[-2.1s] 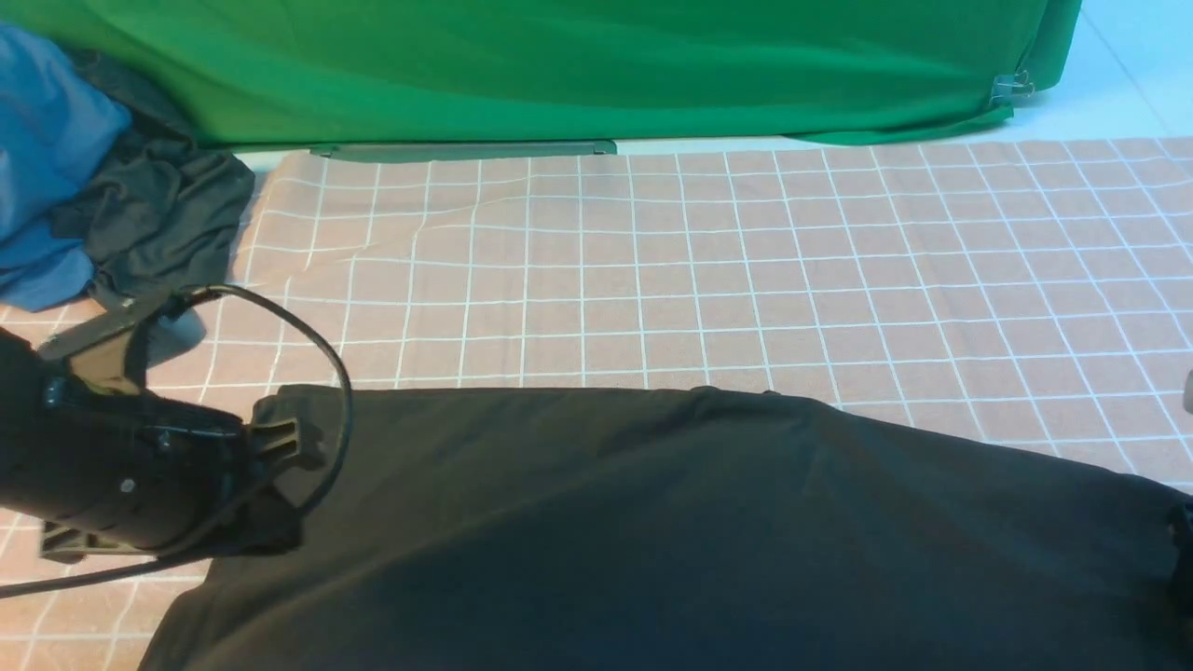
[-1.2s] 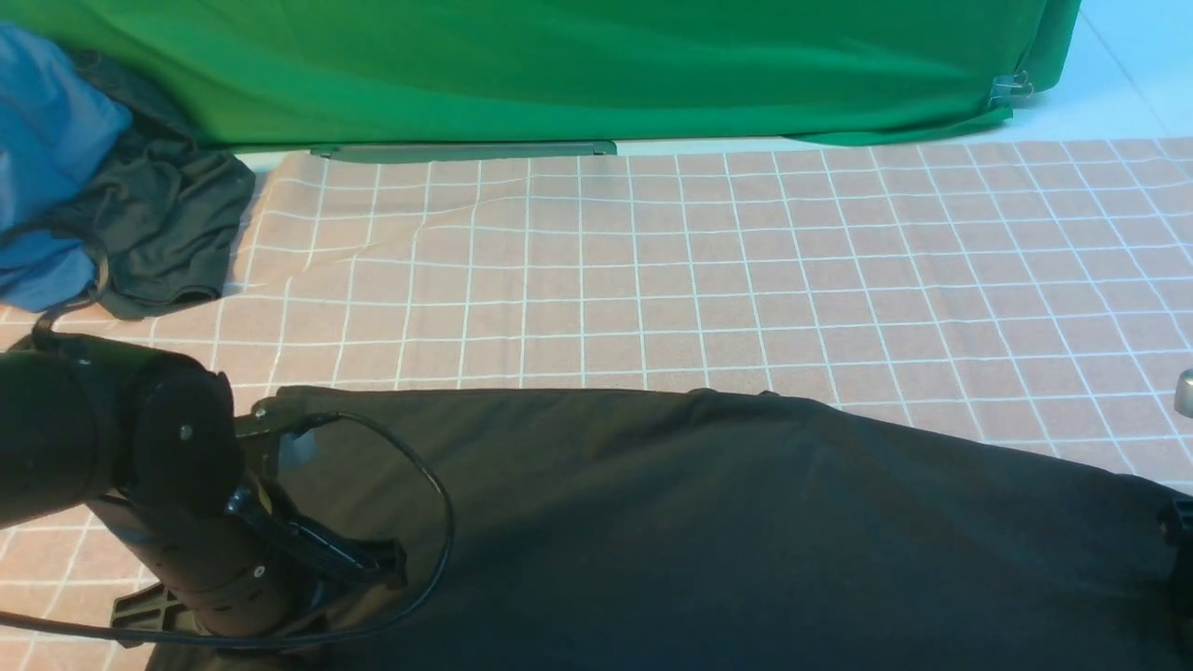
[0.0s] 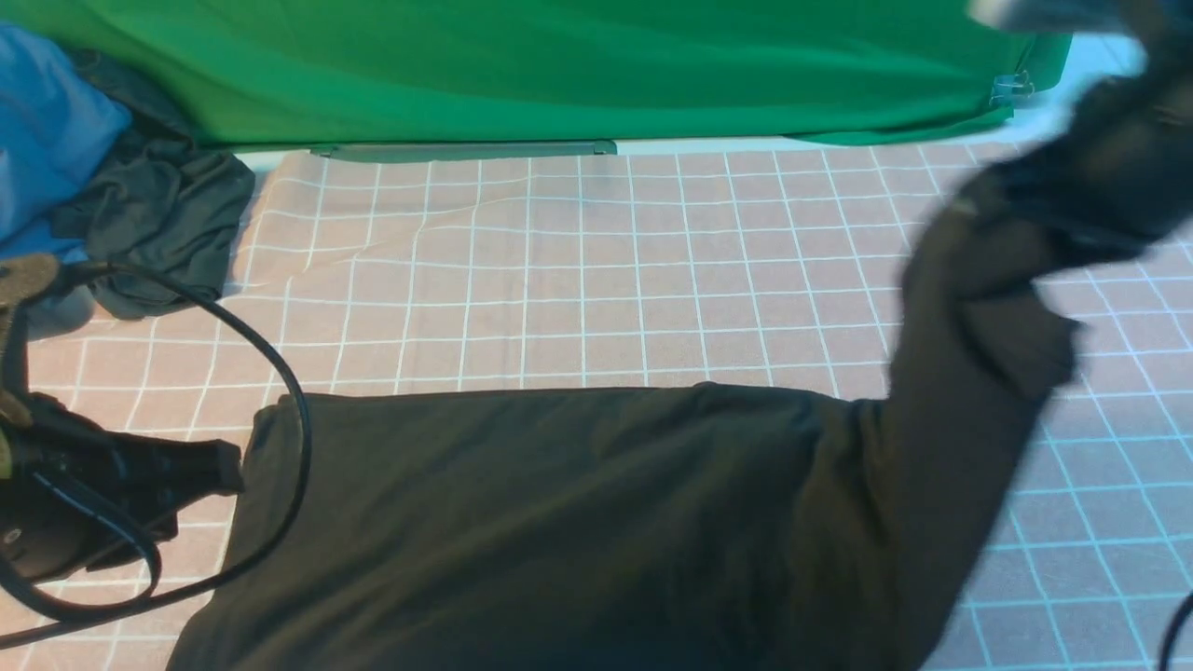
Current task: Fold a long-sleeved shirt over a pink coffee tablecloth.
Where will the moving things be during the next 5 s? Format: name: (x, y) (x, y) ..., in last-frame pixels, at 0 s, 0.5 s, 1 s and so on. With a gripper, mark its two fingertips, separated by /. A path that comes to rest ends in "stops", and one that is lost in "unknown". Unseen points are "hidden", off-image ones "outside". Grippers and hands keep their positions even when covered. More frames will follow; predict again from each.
dark long-sleeved shirt: (634, 507) (524, 523) (478, 535) (464, 539) stops
robot's left gripper: (143, 516)/(146, 516) (127, 424)/(130, 424) outside outside outside outside outside (144, 427)/(147, 426) (233, 463)/(236, 462) (405, 343)/(407, 343) (391, 405)/(435, 417)
robot's right gripper: (952, 269)/(968, 268) (467, 346)/(484, 344) (254, 449)/(272, 444) (194, 457)/(272, 436) (342, 509)/(347, 506) (266, 605)/(272, 601) (386, 428)/(391, 425) (424, 392)/(429, 390) (538, 194)/(543, 192) (788, 316)/(793, 313) (854, 327)/(858, 324)

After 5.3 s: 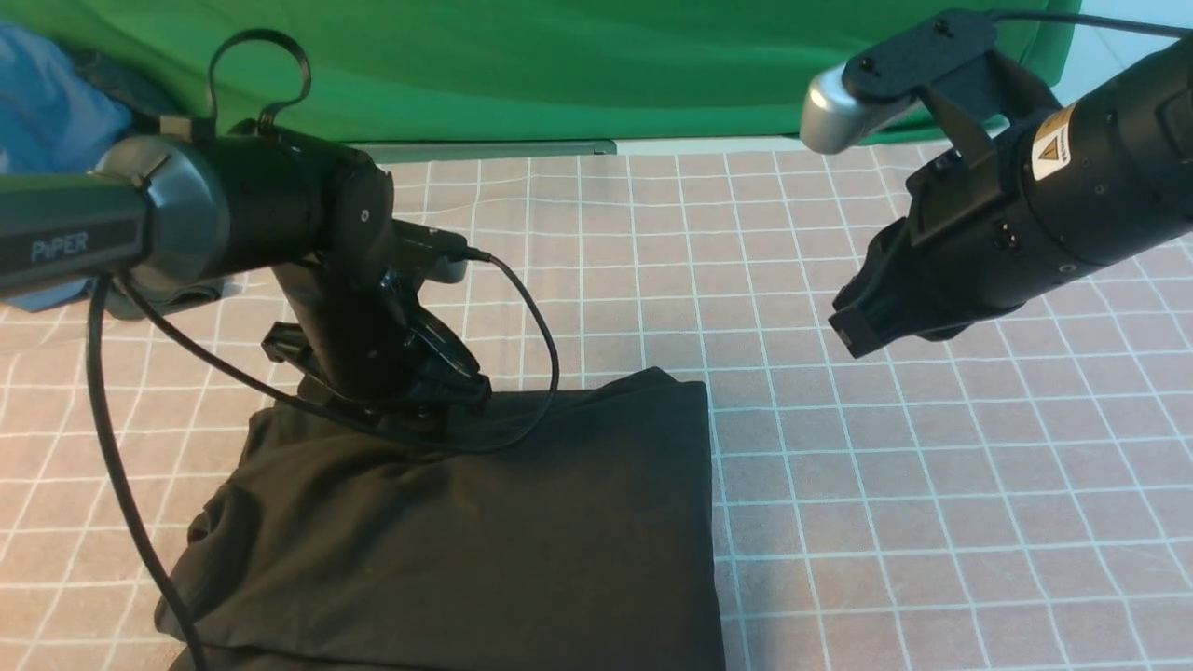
robot's left gripper: (378, 422)/(436, 441) (364, 415)/(410, 425) (383, 428)/(427, 438) (413, 435)/(416, 435) (390, 404)/(392, 404) (355, 430)/(420, 451) (382, 438)/(396, 444) (385, 399)/(387, 399) (352, 387)/(354, 387) (364, 403)/(435, 414) (394, 444)/(397, 445)
robot's right gripper: (844, 305)/(848, 302) (840, 302)/(845, 299) (835, 302)/(839, 299) (834, 302)/(838, 300) (834, 301)/(838, 298) (829, 298)/(834, 295) (821, 285)/(825, 282) stops

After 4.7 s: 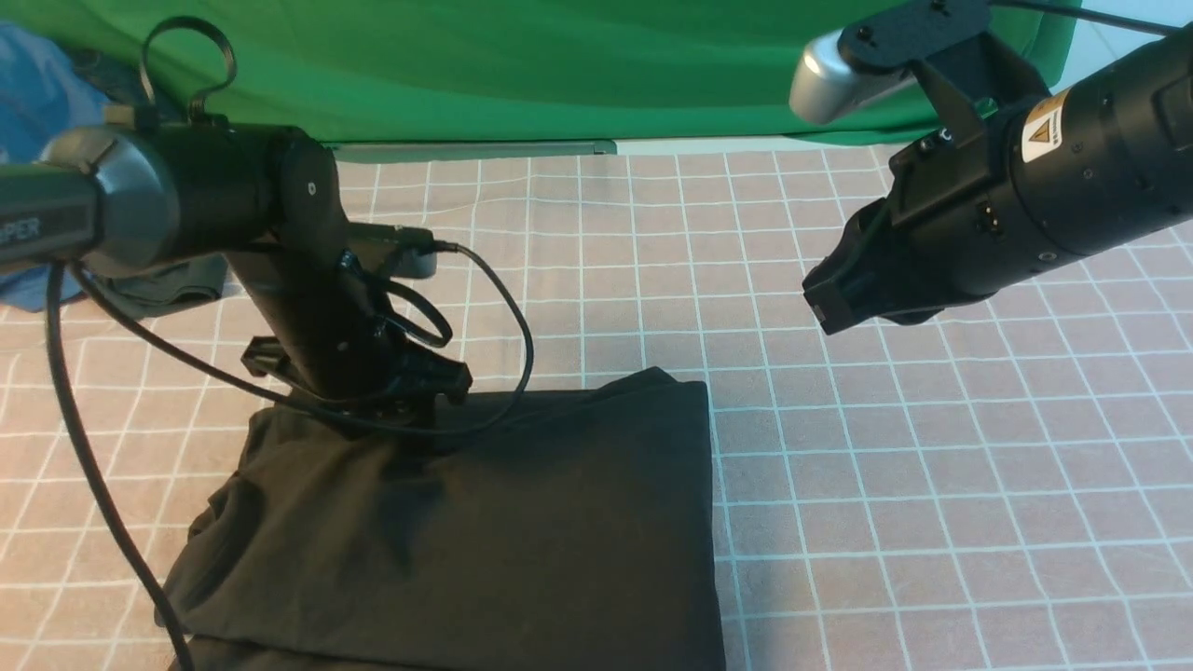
dark long-sleeved shirt: (459, 533) (455, 532) (446, 527) (449, 527) (459, 522) (509, 496) (559, 469) (631, 417) stops
robot's left gripper: (374, 435)/(422, 444) (374, 416)/(378, 416) (339, 387)/(343, 387) (279, 387)/(334, 394) (318, 442)/(320, 442) (246, 460)/(249, 460) (239, 480)/(242, 480) (255, 485)/(257, 485) (218, 479)/(220, 478) (34, 539)/(37, 539) outside
robot's right gripper: (813, 285)/(818, 283) (813, 286)/(818, 283) (812, 284)/(817, 281) (821, 312)/(828, 310) (719, 433)/(793, 407) (618, 433)/(686, 412) (685, 376)/(706, 372) (786, 292)/(825, 290) (1015, 79)/(1021, 78) outside outside

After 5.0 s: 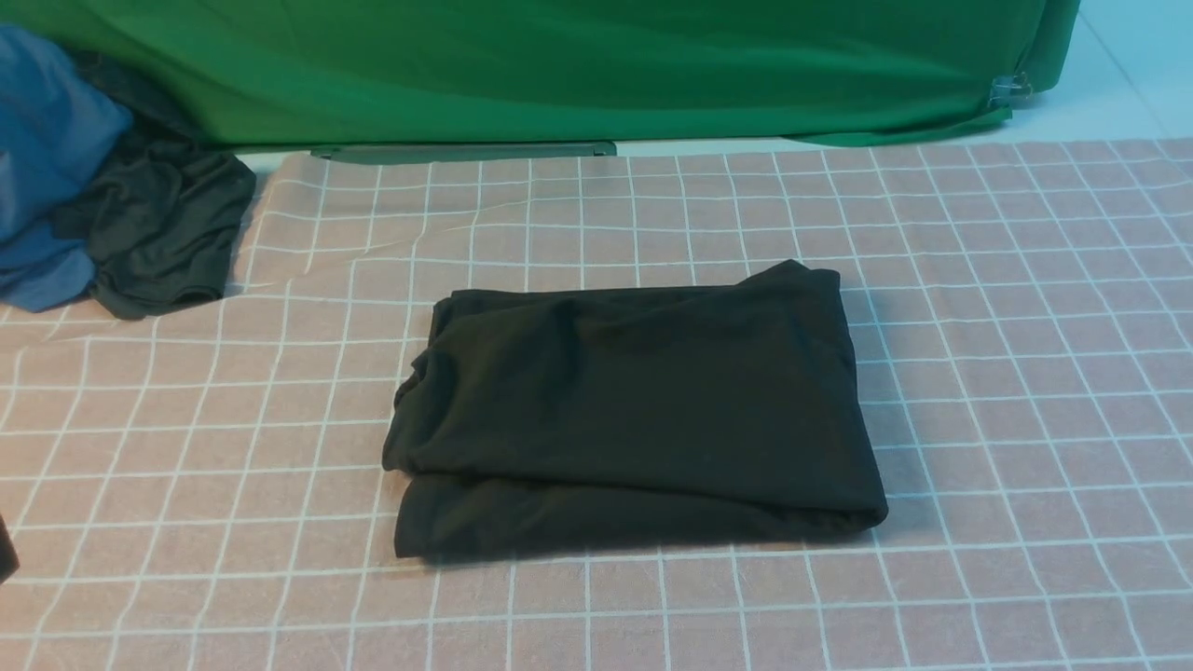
robot's left gripper: outside outside outside (46, 562)/(48, 562) (55, 579)/(58, 578) stops

